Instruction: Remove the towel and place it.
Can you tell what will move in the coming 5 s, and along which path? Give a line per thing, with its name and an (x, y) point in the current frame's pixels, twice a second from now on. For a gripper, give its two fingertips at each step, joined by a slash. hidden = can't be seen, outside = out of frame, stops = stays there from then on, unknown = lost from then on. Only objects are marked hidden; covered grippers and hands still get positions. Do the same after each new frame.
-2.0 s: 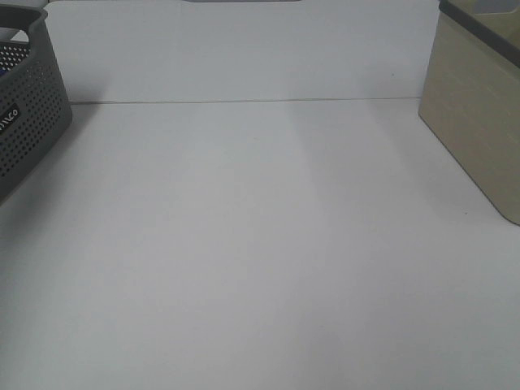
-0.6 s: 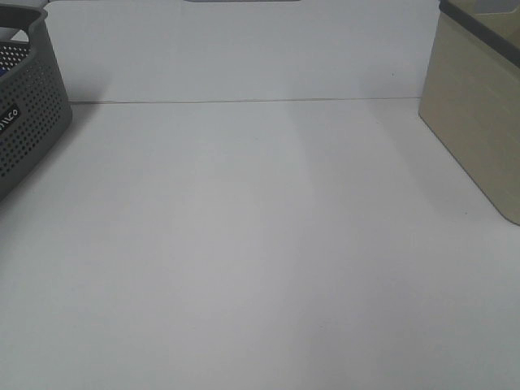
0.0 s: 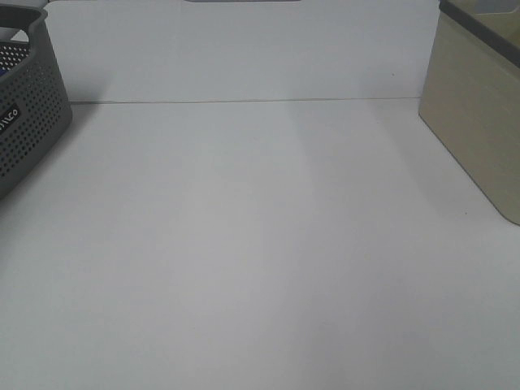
blue towel: (2, 73) (2, 73) (2, 72) (2, 71) hidden (27, 63) (81, 68) (128, 69) (145, 72) stops
right gripper: outside outside outside outside outside outside outside (392, 150)/(438, 127) (314, 124)/(343, 108) (249, 120)/(278, 105) (194, 122)/(228, 106)

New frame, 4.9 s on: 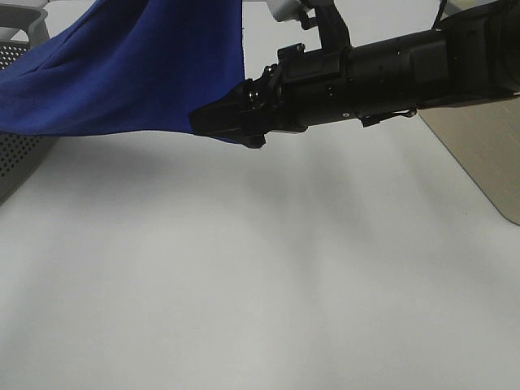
blue towel: (145, 75) (148, 75) (154, 75) (179, 73) (267, 107) (320, 98) (327, 80) (298, 73) (253, 72) (241, 65) (265, 62)
right gripper: (191, 123)/(227, 106) (207, 118)/(229, 107) (218, 115)/(223, 112) (308, 89)/(302, 54) outside outside outside outside outside outside outside

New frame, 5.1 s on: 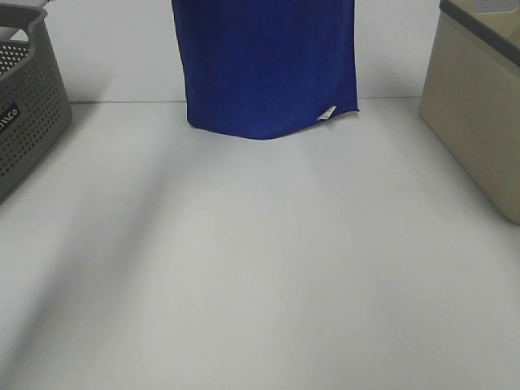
blue towel: (268, 62) (273, 58) (271, 58) (266, 61) (267, 69) (275, 83) (269, 92) (248, 84) (248, 64) (268, 57) (272, 71)

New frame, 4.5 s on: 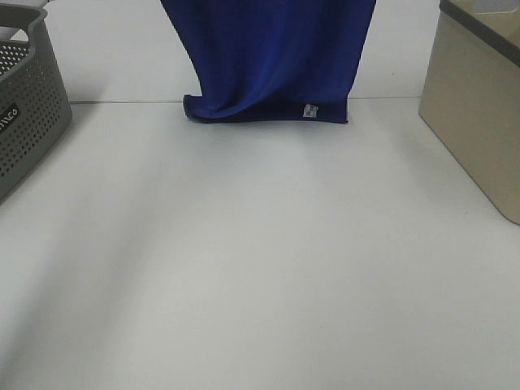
blue towel: (270, 57) (272, 72) (263, 79) (244, 85) (240, 122) (250, 230) (258, 280) (260, 284) stops
right gripper: outside outside outside outside (507, 47)/(504, 34) (496, 217)/(491, 204) outside outside outside outside outside

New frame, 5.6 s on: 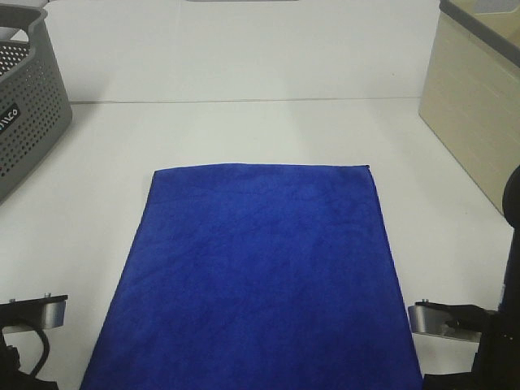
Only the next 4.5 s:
left gripper: outside outside outside outside (67, 153)/(119, 168) (85, 139)/(136, 145) (112, 153)/(160, 154) (131, 164)/(177, 161) (133, 169)/(179, 165) (133, 176)/(179, 171)
right gripper: outside outside (414, 368)/(469, 368) (421, 219)/(471, 227) (420, 100)/(469, 116) (394, 126)/(451, 141) (374, 144)/(428, 154) (359, 161)/(410, 168) (355, 170)/(405, 179) (355, 171)/(405, 181)

